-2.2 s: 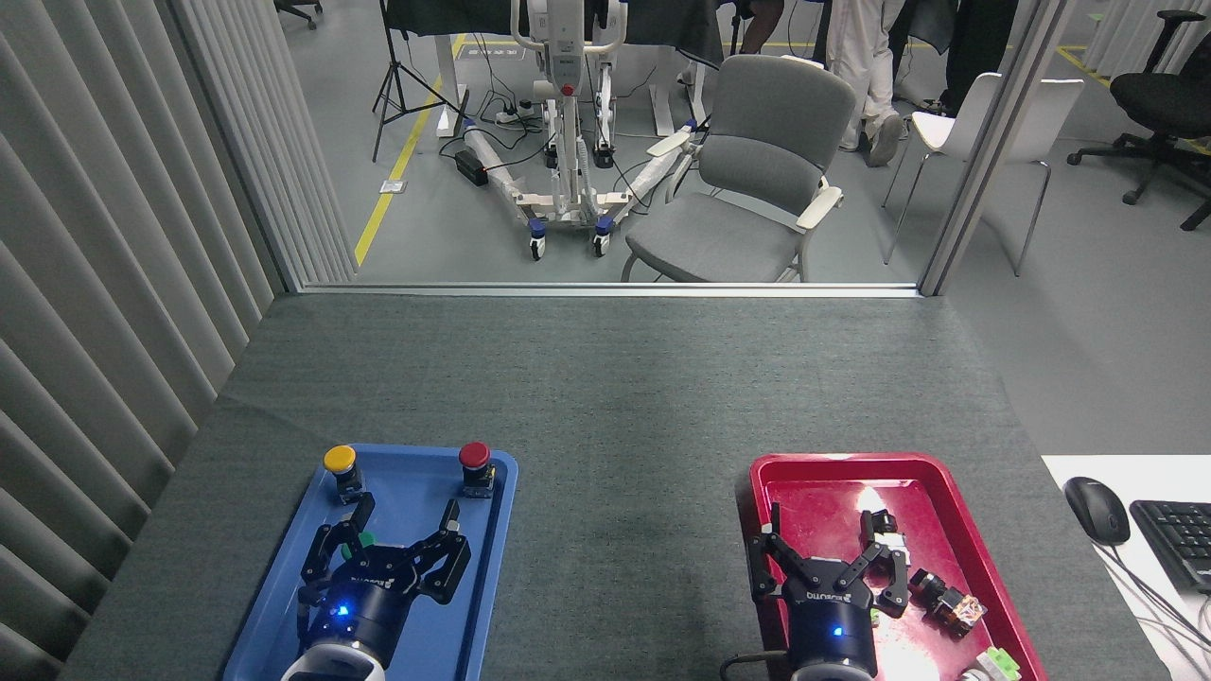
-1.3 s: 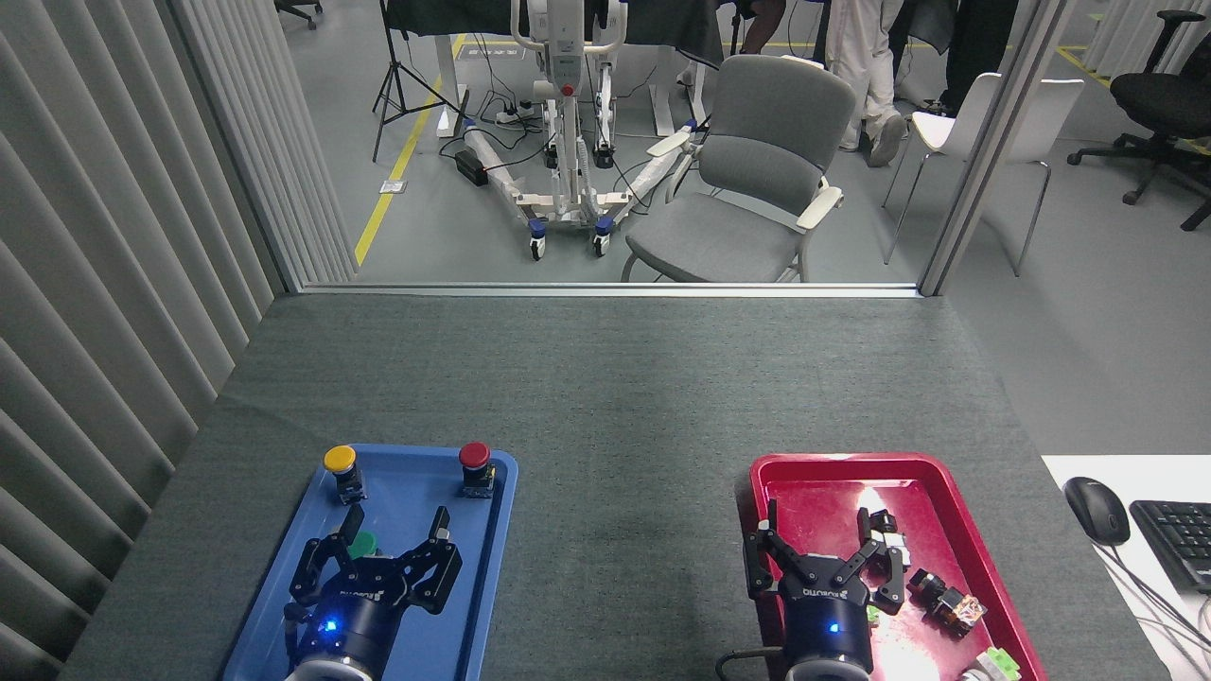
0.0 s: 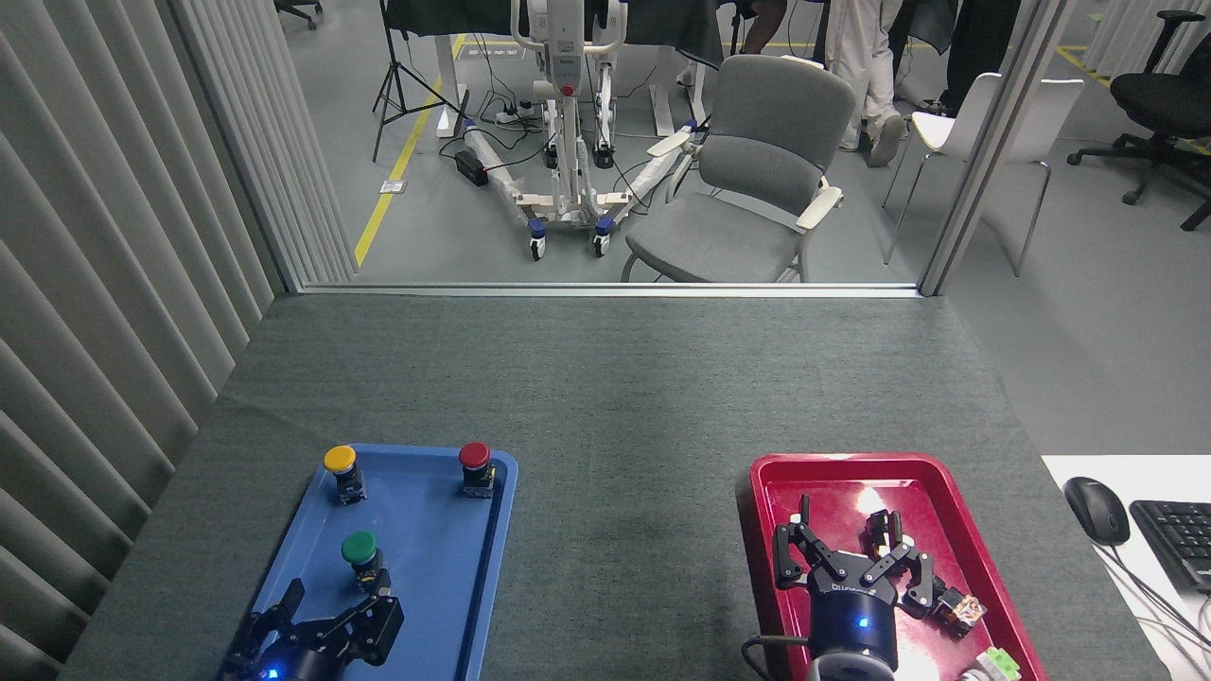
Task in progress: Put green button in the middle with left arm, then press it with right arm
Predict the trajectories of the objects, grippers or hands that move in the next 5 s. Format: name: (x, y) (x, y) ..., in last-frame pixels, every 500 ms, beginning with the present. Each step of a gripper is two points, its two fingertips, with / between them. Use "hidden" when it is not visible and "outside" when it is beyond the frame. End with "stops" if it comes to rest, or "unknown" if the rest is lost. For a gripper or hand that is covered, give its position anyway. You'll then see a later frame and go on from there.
robot's left gripper: (300, 582)/(379, 571) (291, 584)/(370, 569) (347, 568)/(422, 564) (360, 559)/(433, 555) (360, 558)/(428, 553) (374, 555)/(436, 549) (401, 547)/(426, 545) (382, 554)/(447, 550) (358, 586)/(430, 578) (346, 556)/(417, 546) (360, 538)/(390, 533)
robot's right gripper: (890, 513)/(808, 498) (874, 507)/(791, 499) (867, 505)/(784, 497) (844, 507)/(762, 504) (836, 514)/(754, 512) stops

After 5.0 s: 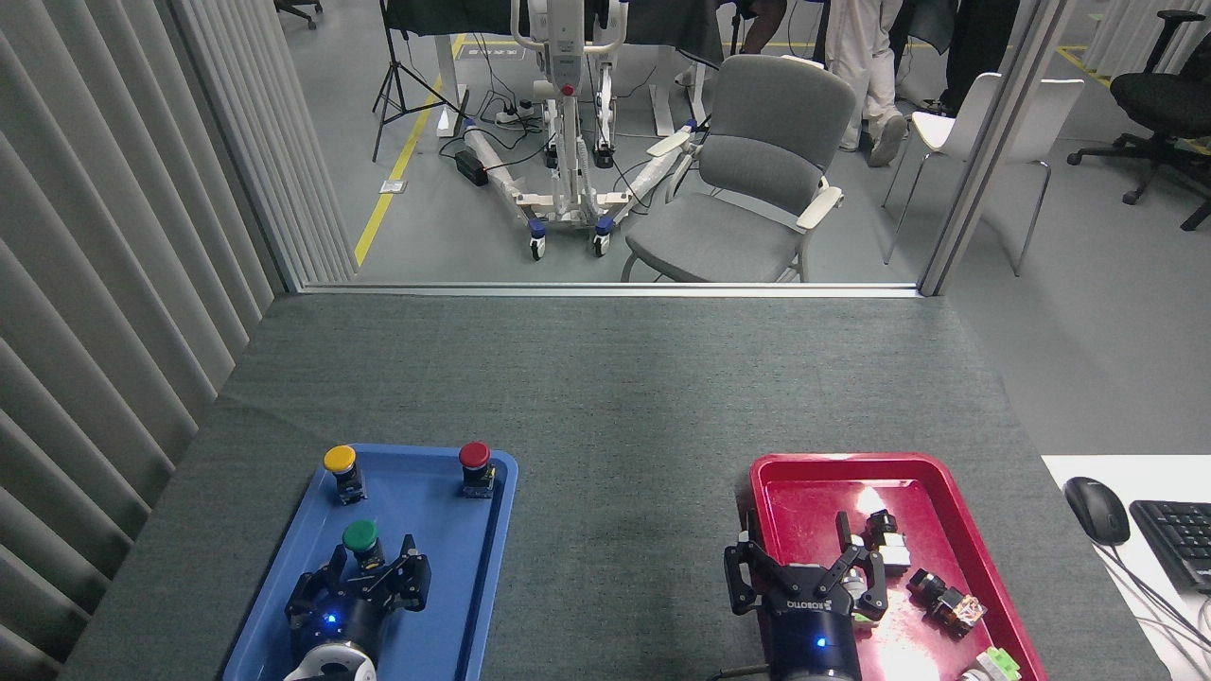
green push button: (365, 549) (362, 563) (400, 562) (481, 531) (547, 521) (590, 541) (598, 567) stops
robot's left gripper: (359, 538)/(390, 533) (372, 539)/(382, 537) (391, 557)/(401, 558) (506, 497)/(515, 498) (572, 493)/(581, 495) (594, 531)/(607, 535) (571, 549)/(632, 564) (553, 562)/(620, 579) (397, 518)/(468, 531) (385, 498)/(456, 509) (407, 491)/(476, 506)
robot's right gripper: (836, 513)/(754, 511) (836, 513)/(754, 511) (834, 512)/(752, 510) (831, 507)/(752, 506) (828, 503)/(750, 502) (819, 507)/(740, 507) (805, 506)/(729, 508) (753, 505)/(721, 508) (670, 513)/(670, 513) (587, 522)/(587, 522) (583, 545)/(583, 545)

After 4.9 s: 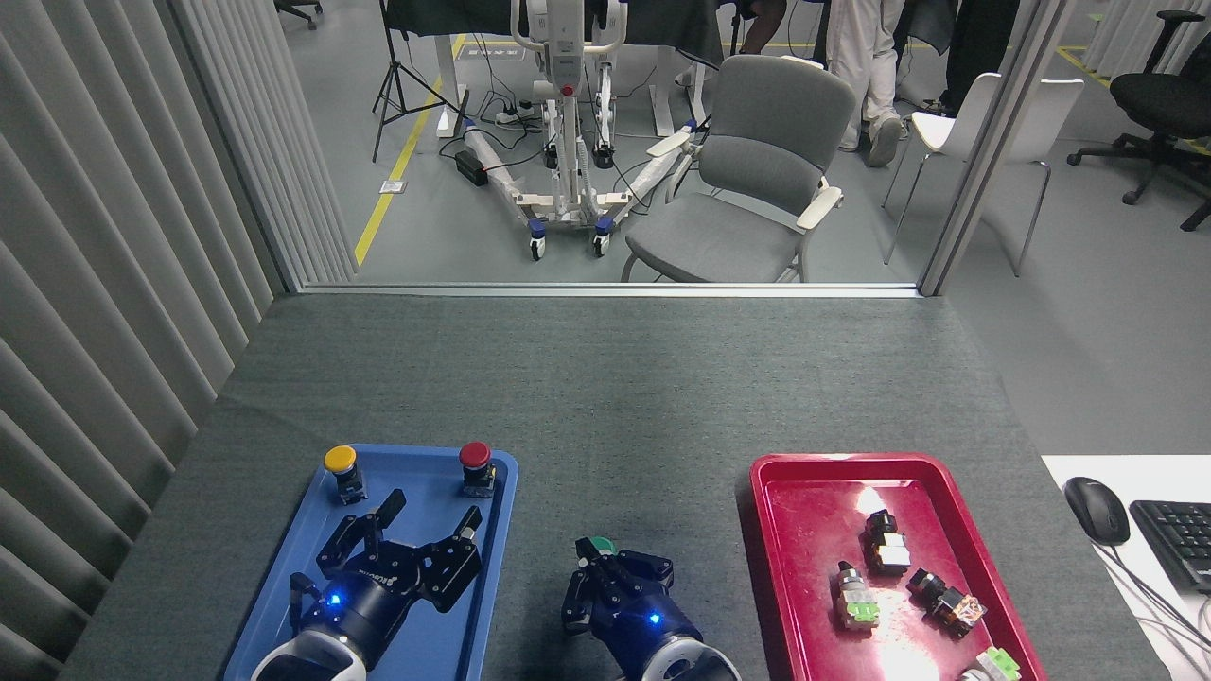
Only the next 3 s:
robot's left gripper: (406, 491)/(475, 506) (414, 491)/(482, 509) (419, 487)/(486, 506) (410, 483)/(479, 500) (397, 489)/(466, 502) (386, 491)/(454, 503) (371, 484)/(439, 495)
robot's right gripper: (581, 545)/(581, 545) (578, 523)/(578, 523) (749, 494)/(677, 506) (787, 493)/(714, 500) (808, 503)/(733, 503) (835, 490)/(757, 493) (840, 494)/(760, 496)

